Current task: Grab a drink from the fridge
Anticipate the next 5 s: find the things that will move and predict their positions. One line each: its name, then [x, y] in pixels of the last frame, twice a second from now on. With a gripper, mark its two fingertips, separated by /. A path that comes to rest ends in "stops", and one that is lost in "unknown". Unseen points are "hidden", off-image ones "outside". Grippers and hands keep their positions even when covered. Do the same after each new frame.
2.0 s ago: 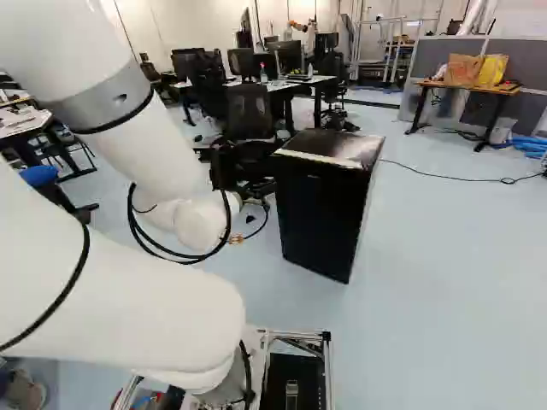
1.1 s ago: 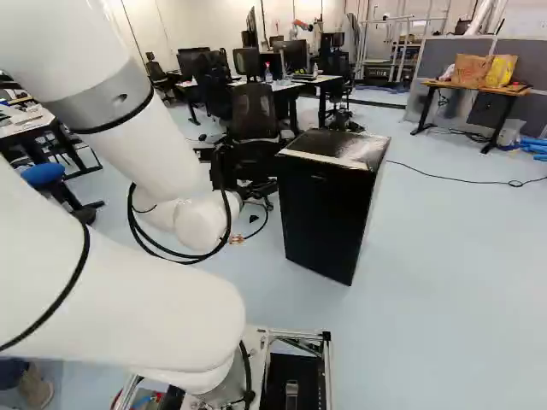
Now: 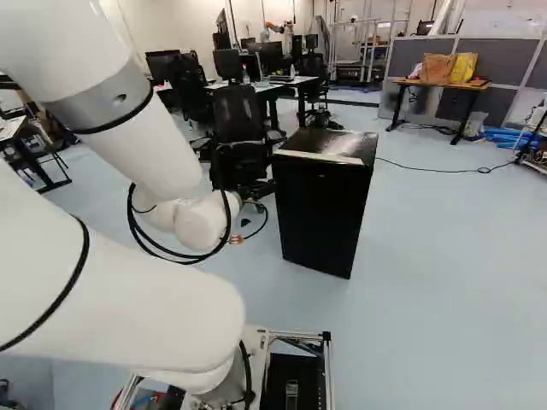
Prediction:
black mini fridge door: [319, 217] [317, 217] [315, 219] [311, 219] [308, 220] [313, 221] stops

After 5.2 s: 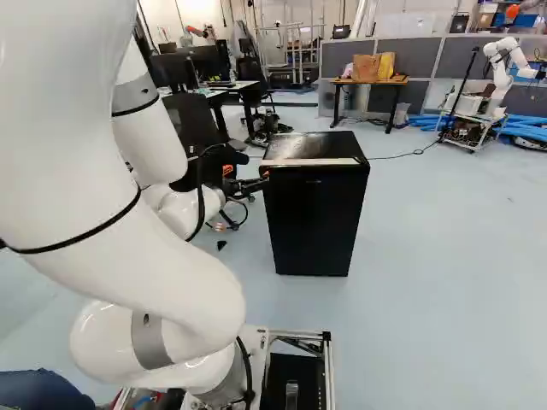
black gripper with orange fingertips: [232, 167]/[268, 173] [235, 172]/[269, 180] [238, 176]/[270, 184] [240, 179]/[270, 186] [242, 181]/[269, 188] [245, 180]/[270, 190] [247, 178]/[270, 189] [250, 176]/[272, 187] [252, 174]/[274, 186] [257, 171]/[277, 184] [260, 170]/[280, 184]

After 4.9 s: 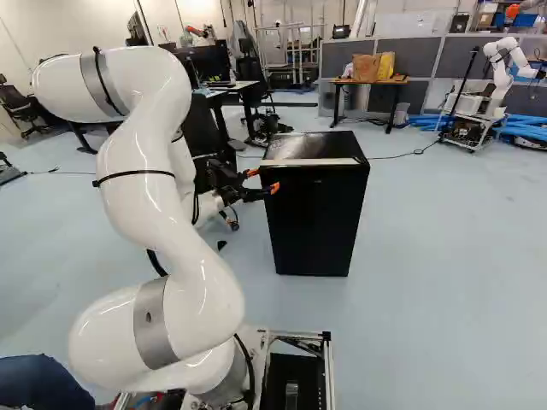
black gripper with orange fingertips: [260, 170]/[279, 184] [261, 170]/[281, 184] [261, 170]/[282, 184] [262, 170]/[283, 184] [262, 170]/[284, 185] [262, 172]/[284, 185] [262, 173]/[283, 186] [262, 173]/[284, 187] [263, 175]/[285, 189] [265, 179]/[287, 193] [268, 183]/[290, 200]

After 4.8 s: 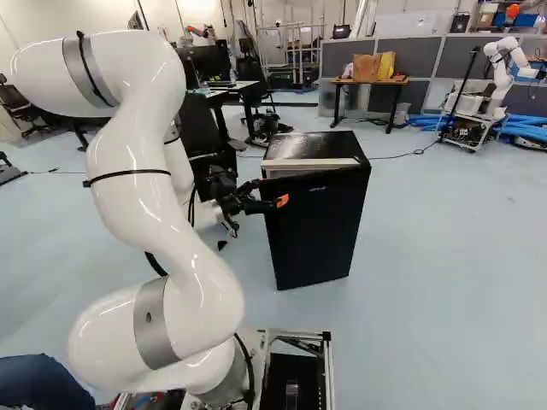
black mini fridge door: [315, 229] [315, 233] [318, 238] [320, 242] [324, 247] [332, 253] [341, 257] [350, 260] [362, 262] [379, 262] [394, 260]
black gripper with orange fingertips: [266, 181]/[289, 196] [270, 187]/[291, 204] [277, 195]/[296, 215] [284, 203]/[300, 225] [295, 211]/[305, 238] [311, 220]/[312, 253] [329, 224]/[323, 260] [349, 224]/[336, 261] [368, 223]/[351, 261] [390, 217]/[373, 255] [403, 211]/[390, 249]

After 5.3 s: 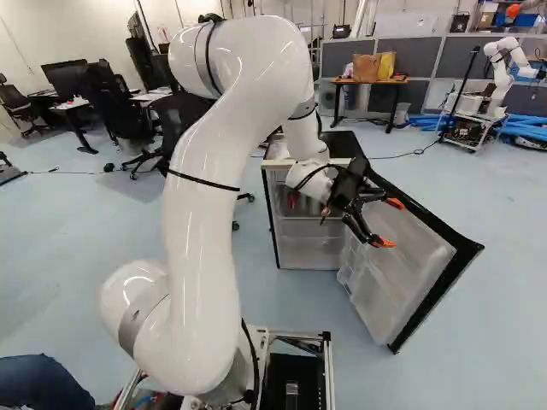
black gripper with orange fingertips: [404, 208]/[396, 245] [391, 202]/[393, 238] [376, 200]/[390, 232] [360, 199]/[385, 228] [347, 198]/[376, 222] [335, 196]/[367, 215] [319, 196]/[353, 211] [301, 198]/[337, 210] [294, 203]/[330, 214] [291, 210]/[328, 220] [292, 212]/[328, 220]

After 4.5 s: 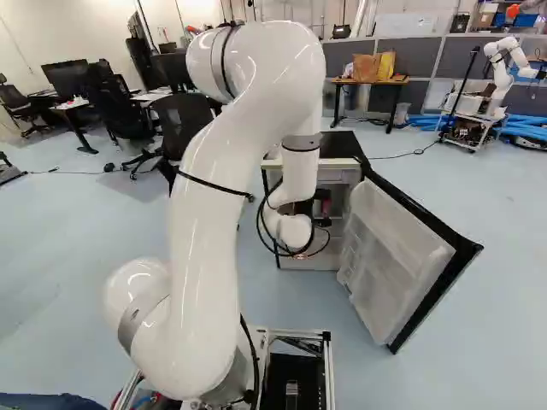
black gripper with orange fingertips: [291, 210]/[328, 220] [292, 212]/[328, 220] [292, 214]/[328, 221] [292, 215]/[327, 222] [293, 213]/[328, 220] [296, 210]/[331, 217] [300, 210]/[334, 216] [304, 212]/[335, 218] [306, 213]/[336, 218] stops

